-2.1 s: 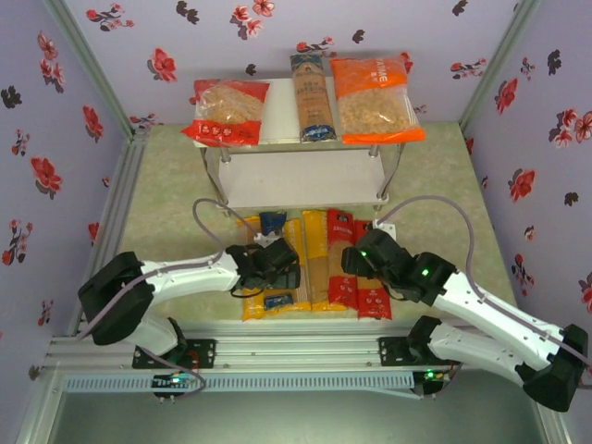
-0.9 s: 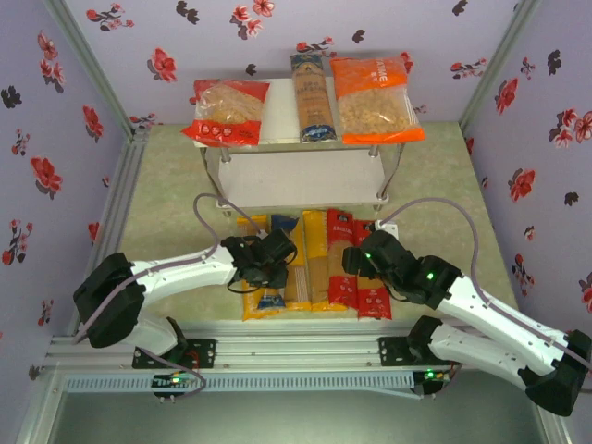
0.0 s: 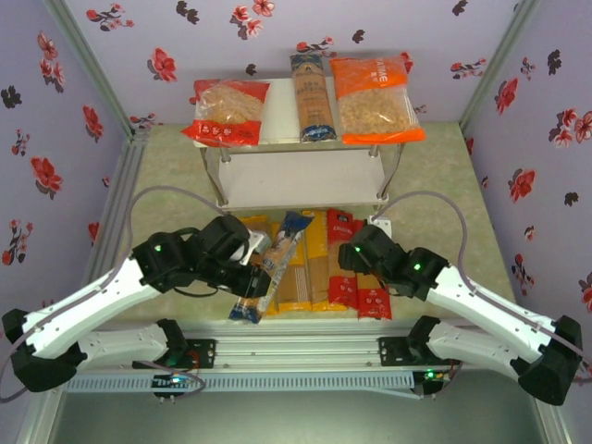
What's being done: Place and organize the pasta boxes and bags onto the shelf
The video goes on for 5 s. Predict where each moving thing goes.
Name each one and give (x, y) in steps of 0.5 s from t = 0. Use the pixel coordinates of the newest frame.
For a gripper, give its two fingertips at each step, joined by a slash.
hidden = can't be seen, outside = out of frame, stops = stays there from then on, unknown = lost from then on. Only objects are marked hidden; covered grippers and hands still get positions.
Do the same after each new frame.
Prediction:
blue spaghetti bag: (272, 266) (290, 220) (298, 100) (286, 85) (287, 81) (283, 78) (283, 88) (283, 98) stops
robot's left gripper: (263, 285)/(268, 286) (280, 243)/(284, 246) (287, 134)/(294, 136) (279, 113)/(287, 114) (282, 104)/(289, 104) (278, 100)/(287, 100) (273, 90)/(289, 89) (283, 85)/(300, 87) (259, 140)/(284, 152) (246, 261)/(268, 269) (234, 264)/(255, 261)
robot's right gripper: (347, 251)/(374, 253) (346, 249)/(374, 250) (334, 240)/(362, 240) (334, 236)/(362, 235) (337, 235)/(365, 234) (336, 233)/(364, 233) (337, 233)/(365, 233) (337, 233)/(365, 233) (351, 236)/(381, 238) (365, 259)/(394, 264) (367, 278)/(397, 285)

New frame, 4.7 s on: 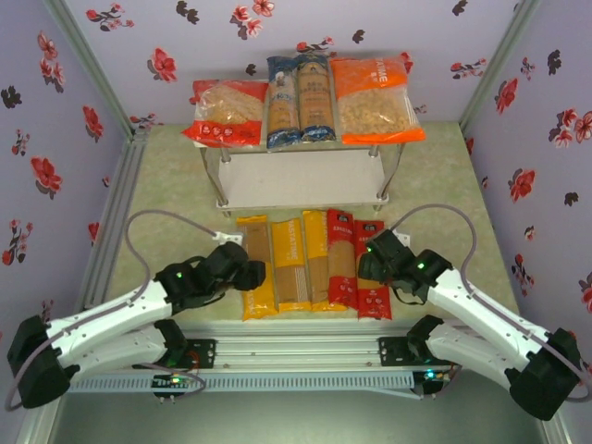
red spaghetti bag: (372, 269) (372, 269) (372, 269) (375, 265) (383, 261) (378, 240) (366, 204) (362, 185) (362, 176) (362, 168) (360, 168)
robot's left gripper: (237, 266)/(260, 267) (236, 263)/(257, 260) (236, 260)/(256, 257) (236, 258)/(257, 254) (241, 254)/(261, 250) (244, 249)/(264, 246) (242, 249)/(261, 246) (238, 252)/(258, 249) (235, 253)/(256, 249) stops
robot's right gripper: (368, 266)/(397, 272) (362, 282)/(393, 289) (358, 286)/(388, 294) (368, 287)/(377, 289) (382, 291)/(389, 293) (373, 262)/(380, 263) (360, 224)/(367, 224) (358, 204)/(365, 204) (358, 194)/(364, 194) (353, 188)/(370, 188) (345, 185)/(375, 187)

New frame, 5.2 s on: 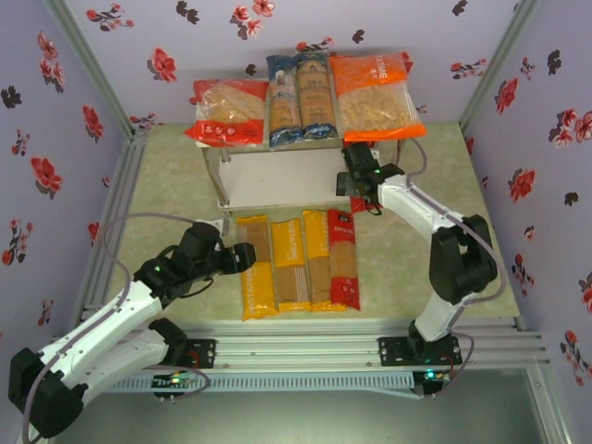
red spaghetti bag: (343, 259) (343, 259) (343, 259) (343, 259) (346, 258) (354, 260) (347, 259) (334, 240) (331, 209) (328, 188) (329, 177)
robot's left gripper: (231, 254)/(252, 251) (227, 267)/(248, 263) (228, 267)/(250, 263) (228, 266)/(251, 262) (228, 265)/(250, 262) (228, 265)/(250, 262) (228, 265)/(250, 262) (228, 266)/(249, 262) (227, 264)/(249, 261) (225, 266)/(247, 263) (222, 268)/(245, 265)
robot's right gripper: (348, 186)/(379, 188) (339, 225)/(372, 226) (334, 282)/(366, 285) (330, 283)/(362, 290) (340, 285)/(361, 291) (350, 286)/(355, 287) (356, 294)/(361, 294) (337, 279)/(343, 279) (338, 236)/(344, 236) (332, 215)/(338, 214) (333, 204)/(338, 204)

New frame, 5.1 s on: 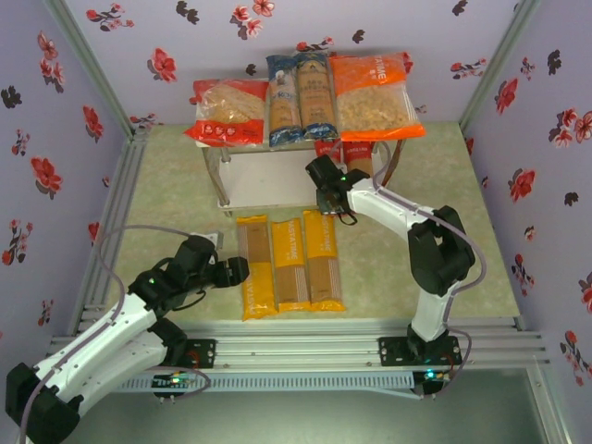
robot's left gripper: (222, 268)/(245, 265) (222, 268)/(244, 265) (222, 268)/(244, 265) (220, 269)/(245, 265) (216, 277)/(242, 274) (216, 288)/(242, 283) (225, 290)/(252, 286) (230, 283)/(260, 278) (237, 284)/(268, 280) (242, 283)/(273, 280) (242, 284)/(264, 282)
robot's right gripper: (334, 203)/(339, 203) (332, 199)/(340, 199) (321, 199)/(347, 200) (319, 194)/(349, 197) (312, 243)/(343, 238) (325, 248)/(358, 245) (328, 251)/(362, 249) (329, 251)/(363, 249) (338, 251)/(372, 250) (345, 250)/(379, 251) (346, 249)/(380, 251)

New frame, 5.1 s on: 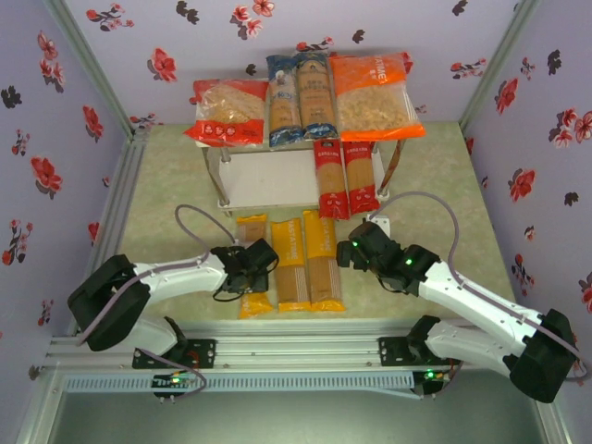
yellow spaghetti bag: (253, 265) (251, 263) (249, 260) (248, 252) (252, 221) (255, 189) (252, 180) stops
robot's left gripper: (244, 283)/(261, 282) (243, 286)/(254, 285) (239, 281)/(248, 281) (237, 266)/(244, 266) (242, 223)/(249, 223) (252, 197)/(258, 196) (245, 190)/(252, 190) (243, 193)/(250, 193) (238, 188)/(256, 187) (237, 183)/(259, 182) (256, 218)/(279, 221)

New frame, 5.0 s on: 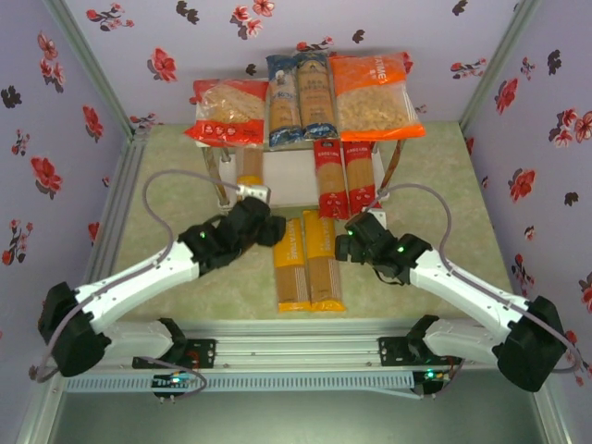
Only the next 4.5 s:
yellow spaghetti bag: (290, 265) (290, 265) (290, 265) (290, 265) (284, 266) (278, 266) (281, 264) (280, 273) (278, 250) (285, 207)
robot's left gripper: (255, 216)/(278, 219) (275, 272)/(299, 274) (272, 278)/(304, 277) (275, 278)/(308, 278) (259, 281)/(292, 282) (261, 277)/(291, 284) (278, 279)/(281, 279) (275, 286)/(280, 287) (273, 267)/(278, 267) (281, 225)/(287, 225)
robot's right gripper: (345, 245)/(379, 246) (350, 243)/(384, 246) (355, 246)/(389, 249) (359, 245)/(393, 248) (362, 245)/(396, 249) (362, 246)/(396, 250) (364, 245)/(399, 250) (365, 247)/(400, 252) (364, 245)/(399, 251) (362, 243)/(397, 248)

